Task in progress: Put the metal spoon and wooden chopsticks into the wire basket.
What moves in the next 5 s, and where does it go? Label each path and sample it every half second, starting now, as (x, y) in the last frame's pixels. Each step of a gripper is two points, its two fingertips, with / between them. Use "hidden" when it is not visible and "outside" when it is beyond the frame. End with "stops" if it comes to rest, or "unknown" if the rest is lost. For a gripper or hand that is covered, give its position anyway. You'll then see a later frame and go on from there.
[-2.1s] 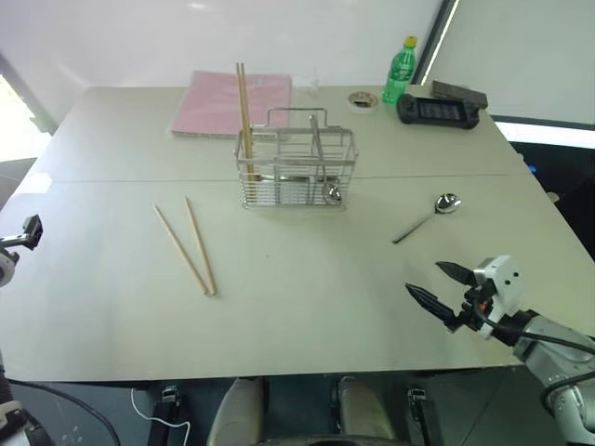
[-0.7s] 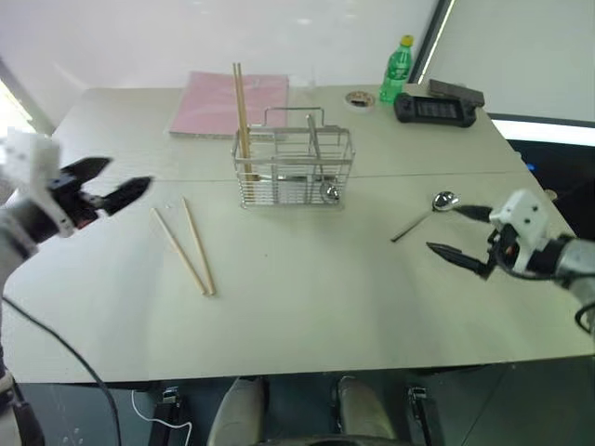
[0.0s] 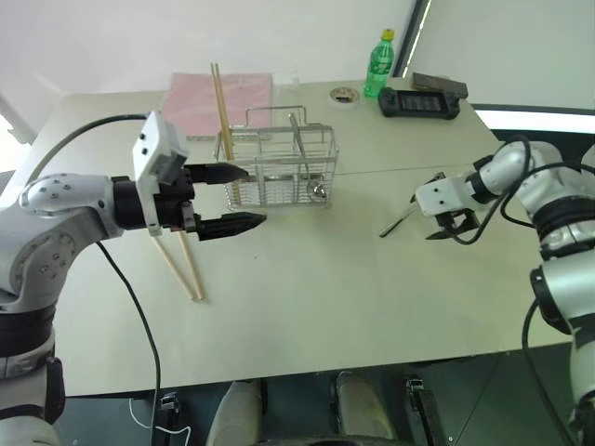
metal spoon: (416, 210) (414, 210) (409, 210) (397, 209) (356, 172) (347, 79) (321, 133) (311, 158) (314, 158) stops
wooden chopstick: (166, 255) (166, 255) (163, 257) (163, 257) (166, 255) (166, 255) (166, 255) (168, 254) (173, 252) (174, 250) (160, 233)
left gripper: (249, 174)/(267, 217) (244, 174)/(265, 216) (242, 167)/(265, 210) (237, 150)/(262, 191) (219, 110)/(247, 148) (210, 100)/(240, 137) (207, 98)/(236, 135) (183, 109)/(212, 138) (140, 178)/(158, 174) (144, 216)/(169, 207) (134, 202)/(152, 194)
right gripper: (410, 201)/(425, 239) (403, 199)/(421, 230) (403, 203)/(415, 221) (395, 206)/(399, 212) (351, 170)/(351, 176) (341, 85)/(337, 91) (326, 129)/(318, 137) (352, 133)/(336, 155) (373, 208)/(362, 235) (372, 242)/(359, 267) (371, 242)/(359, 267)

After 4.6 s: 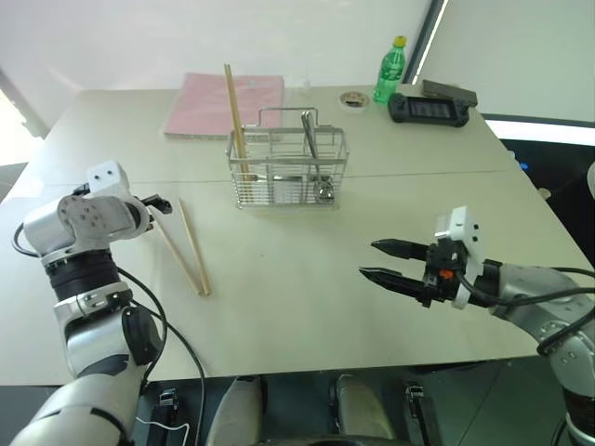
wooden chopstick: (174, 250) (157, 229) (139, 208) (175, 111) (254, 79) (251, 122) (248, 125) (247, 124) (252, 124) stops
wooden chopstick: (193, 246) (193, 246) (193, 246) (196, 246) (195, 246) (197, 245) (196, 245) (184, 215) (159, 138) (133, 61) (187, 32)
left gripper: (145, 220)/(170, 210) (131, 197)/(147, 191) (116, 174)/(125, 171) (153, 57)/(160, 56) (241, 0)/(256, 1) (202, 39)/(230, 40) (161, 146)/(184, 143) (179, 220)/(208, 216) outside outside outside
right gripper: (370, 244)/(358, 269) (371, 242)/(359, 267) (372, 239)/(360, 264) (380, 233)/(366, 257) (390, 227)/(372, 249) (392, 219)/(374, 239) (386, 219)/(369, 240) (381, 224)/(366, 247) stops

